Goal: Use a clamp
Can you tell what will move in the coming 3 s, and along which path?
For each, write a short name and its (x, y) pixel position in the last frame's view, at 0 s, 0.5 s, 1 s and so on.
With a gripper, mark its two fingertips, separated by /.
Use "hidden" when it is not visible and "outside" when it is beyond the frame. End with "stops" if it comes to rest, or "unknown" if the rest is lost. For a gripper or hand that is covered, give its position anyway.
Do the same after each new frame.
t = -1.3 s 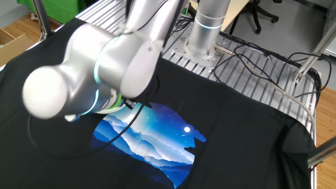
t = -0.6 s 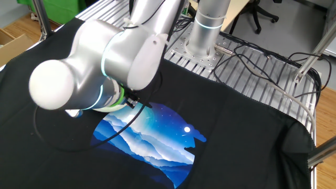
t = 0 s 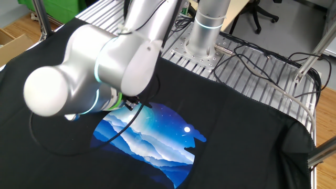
gripper: (136, 97)/(133, 94) (140, 100)/(130, 91) (146, 94)/(136, 85) (149, 92)/(143, 87) (146, 102)/(146, 102) (143, 116)/(143, 116) (139, 122)/(139, 122)

